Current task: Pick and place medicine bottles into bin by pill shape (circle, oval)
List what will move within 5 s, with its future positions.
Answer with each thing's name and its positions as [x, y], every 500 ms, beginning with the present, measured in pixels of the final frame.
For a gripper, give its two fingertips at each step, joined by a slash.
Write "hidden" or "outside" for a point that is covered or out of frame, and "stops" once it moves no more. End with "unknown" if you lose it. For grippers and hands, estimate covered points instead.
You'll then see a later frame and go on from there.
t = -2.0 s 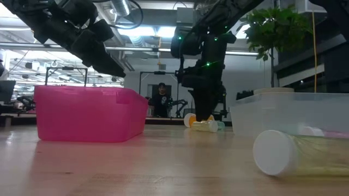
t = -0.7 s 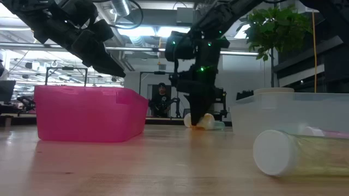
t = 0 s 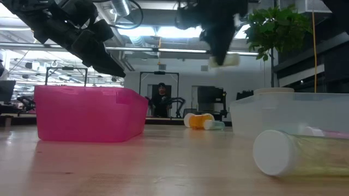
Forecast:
yellow pill bottle with white cap: [224, 60] [266, 65] [280, 78] hidden hidden hidden hidden hidden hidden hidden hidden
green pill bottle with white cap: [214, 125] [214, 125] [214, 125] [214, 125] [214, 125] [214, 125] [214, 125] [214, 125] [213, 125] [212, 122] [226, 110]
orange pill bottle with white cap: [202, 121] [202, 121] [202, 121] [202, 121] [202, 121] [202, 121] [202, 121] [202, 121] [198, 121] [195, 121] [194, 121]
robot's right gripper: [217, 70]/[215, 71] [258, 75]/[255, 76] [270, 87]/[268, 88] [262, 83]/[259, 86] [259, 83]/[255, 86] [225, 81]/[228, 79] [222, 96]/[222, 96] [220, 123]/[217, 120] [215, 132]/[213, 129] [214, 131]/[213, 129] [208, 113]/[208, 112]

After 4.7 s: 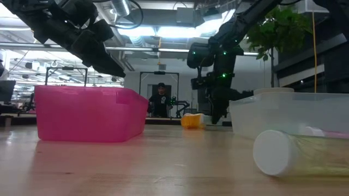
green pill bottle with white cap: [212, 120] [236, 103] [261, 85] hidden hidden hidden hidden hidden hidden hidden hidden
robot's right gripper: [212, 127]/[211, 125] [215, 97]/[214, 97] [266, 70]/[260, 72] [293, 83]/[285, 86] [291, 74]/[281, 79] outside/[334, 62] outside outside/[320, 39] outside/[334, 71] outside outside/[332, 159]

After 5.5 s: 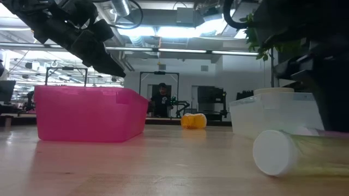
pink pill bottle with white cap: [325, 142] [328, 110] [288, 64] [277, 67] [278, 76] hidden hidden hidden hidden hidden hidden
yellow pill bottle with white cap: [306, 155] [308, 155] [308, 155] [308, 155] [308, 155] [308, 155] [308, 155] [308, 155] [297, 152] [283, 149] [265, 126]
robot's right gripper: outside/[331, 160] outside/[344, 133] [277, 49]/[275, 47] [281, 82]/[280, 77] [284, 78]/[282, 70] [314, 48]/[291, 57] outside/[306, 63] outside/[297, 146] [334, 172]/[282, 157] [306, 182]/[270, 166] [279, 157]/[261, 149]

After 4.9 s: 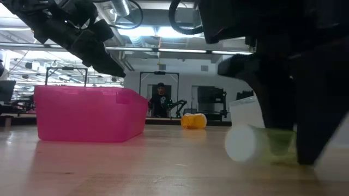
yellow pill bottle with white cap: [270, 145] [245, 48] [266, 52] [274, 67] hidden [319, 133] stops
robot's left gripper: [125, 76]/[122, 72] [125, 76]/[122, 72] [125, 76]/[122, 72] [125, 76]/[122, 72] [125, 76]/[122, 72] [125, 76]/[122, 72] [125, 76]/[122, 72] [125, 76]/[122, 72] [124, 76]/[122, 72] [124, 67]/[122, 62] [106, 60]/[105, 55]
robot's right gripper: [291, 173]/[271, 164] [255, 69]/[249, 66] [279, 67]/[276, 63] [285, 82]/[281, 80] [296, 84]/[290, 82] [261, 76]/[259, 70] [224, 76]/[229, 70] [222, 81]/[225, 75] [194, 87]/[192, 86] [187, 85]/[186, 84] [180, 81]/[181, 80]

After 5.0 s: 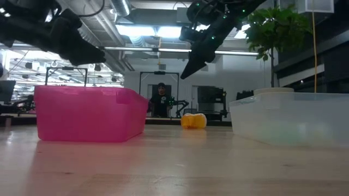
orange pill bottle with white cap: [194, 121] [194, 121] [194, 121] [194, 121] [194, 121] [194, 121] [194, 121] [195, 122] [191, 118] [169, 90] [136, 55]
robot's left gripper: [106, 60]/[105, 55] [102, 67]/[100, 61] [100, 72]/[99, 69] stops
robot's right gripper: [180, 81]/[181, 80] [181, 81]/[181, 80] [182, 82]/[183, 81] [181, 81]/[182, 81] [177, 79]/[180, 79] [187, 110]/[185, 105] [189, 121]/[185, 115] [192, 127]/[188, 121] [192, 132]/[190, 127] [163, 106]/[164, 106] [128, 51]/[126, 59]

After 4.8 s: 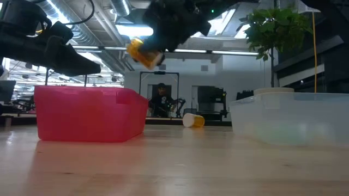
orange pill bottle with white cap: [145, 53] [124, 58] hidden hidden hidden hidden hidden hidden hidden hidden hidden
orange pill bottle with white cap: [194, 120] [194, 120] [194, 120] [194, 120] [194, 120] [194, 120] [192, 120] [189, 120] [150, 59] [119, 28] [109, 36]
robot's right gripper: [139, 57]/[136, 66] [119, 44]/[118, 54] [122, 48]/[123, 58] [171, 85]/[174, 79] [194, 105]/[194, 104] [197, 119]/[194, 115] [195, 131]/[193, 127] [189, 129]/[190, 127] [151, 66]/[149, 74] [112, 29]/[108, 40] [109, 26]/[107, 39]

